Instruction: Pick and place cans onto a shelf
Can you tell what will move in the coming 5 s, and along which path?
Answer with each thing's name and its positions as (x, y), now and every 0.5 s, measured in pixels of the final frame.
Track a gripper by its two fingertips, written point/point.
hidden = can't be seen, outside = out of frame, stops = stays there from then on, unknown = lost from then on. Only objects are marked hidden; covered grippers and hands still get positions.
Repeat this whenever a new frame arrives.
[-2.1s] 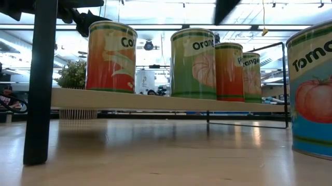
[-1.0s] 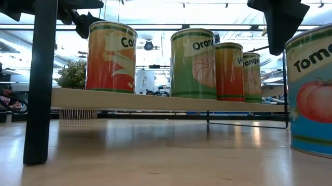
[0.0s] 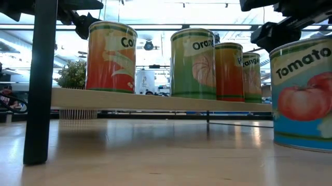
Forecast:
blue tomatoes can: (309, 94) hidden (170, 11) (154, 44) (156, 62) (155, 67) (154, 71) stops
green oranges can: (193, 64) (193, 64) (193, 64) (193, 64) (205, 63) (205, 63) (205, 63) (205, 63) (197, 65) (191, 67) (191, 67)
robot's right gripper: outside/(283, 94) outside outside/(165, 2) (153, 41)/(149, 48) (161, 59)/(152, 66) (158, 56)/(150, 63) (179, 20)/(165, 33) (208, 11)/(188, 9) (212, 44)/(194, 31) (227, 16)/(210, 18) (311, 3)/(297, 18)

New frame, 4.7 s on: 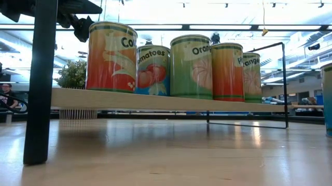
blue cherries can: (331, 100) (331, 100) (331, 100) (324, 100) (318, 100) (314, 89) (287, 49) (234, 16) (184, 21) (167, 39) (169, 51)
robot's right gripper: outside outside/(330, 38) outside outside (319, 83)/(297, 94) (316, 84)/(298, 92) (277, 16)/(262, 43) outside/(223, 17) outside/(170, 5) (163, 14)/(157, 35) (160, 32)/(152, 46)

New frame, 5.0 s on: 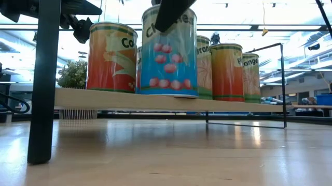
blue cherries can: (169, 51) (166, 56) (163, 57) (162, 57) (161, 56) (161, 56) (161, 56) (164, 59) stops
red corn can: (112, 58) (112, 58) (112, 58) (104, 56) (96, 55) (86, 52) (82, 51) stops
robot's right gripper: (160, 32)/(152, 46) (149, 36)/(145, 41) outside/(127, 12) (136, 33)/(140, 30) (136, 48)/(139, 44) (119, 35)/(122, 35) (122, 22)/(121, 24) (137, 25)/(133, 23) outside/(147, 0) (309, 35)/(254, 52) outside/(315, 71)

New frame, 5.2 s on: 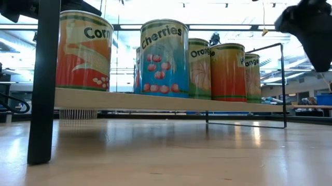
red pineapple can: hidden hidden hidden (259, 14) (161, 0) (137, 6) (125, 21) (128, 24) (127, 27) (124, 42) (122, 53)
red corn can: (82, 51) (82, 51) (82, 51) (82, 51) (82, 51) (82, 51) (82, 51) (81, 51) (72, 46) stops
robot's left gripper: (110, 34)/(102, 15) (110, 35)/(102, 15) (110, 35)/(102, 16) (110, 35)/(102, 15) (110, 33)/(102, 13) (112, 27)/(104, 7) stops
robot's right gripper: outside/(325, 73) outside outside outside outside outside/(132, 5) (124, 15)/(122, 27) (126, 16)/(124, 29) (127, 17)/(125, 32) (114, 34)/(117, 43) (114, 45)/(117, 53)

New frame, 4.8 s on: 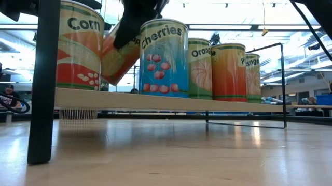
blue cherries can: (164, 59) (164, 59) (171, 58) (172, 57) (172, 57) (172, 57) (172, 57) (172, 57) (166, 60) (159, 62) (157, 63)
red pineapple can: (121, 53) (123, 53) (129, 56) (128, 64) (127, 66) (127, 66) (127, 66) (127, 66) (125, 66) (123, 67) (122, 67)
robot's right gripper: (116, 47)/(119, 54) (121, 47)/(120, 55) (131, 50)/(126, 58) (129, 49)/(125, 57) (131, 25)/(128, 35) outside (175, 3)/(157, 5) (180, 17)/(159, 13) (173, 41)/(157, 28) (161, 39)/(149, 27) (198, 20)/(184, 15)

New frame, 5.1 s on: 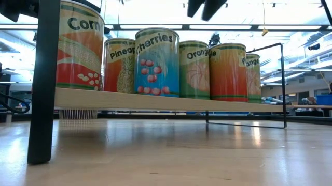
red pineapple can: (228, 72) (228, 72) (226, 73) (220, 75) stops
green oranges can: (246, 78) (246, 78) (247, 79) (247, 79) (247, 79) (247, 79) (246, 79) (240, 80) (237, 81) stops
robot's right gripper: (205, 22)/(190, 17) (243, 31)/(229, 23) (237, 56)/(230, 43) (234, 52)/(227, 41) (260, 49)/(249, 36) (272, 60)/(260, 44) (266, 68)/(258, 50) (254, 71)/(250, 54) (249, 71)/(246, 55) (246, 71)/(244, 54) (239, 76)/(235, 63)

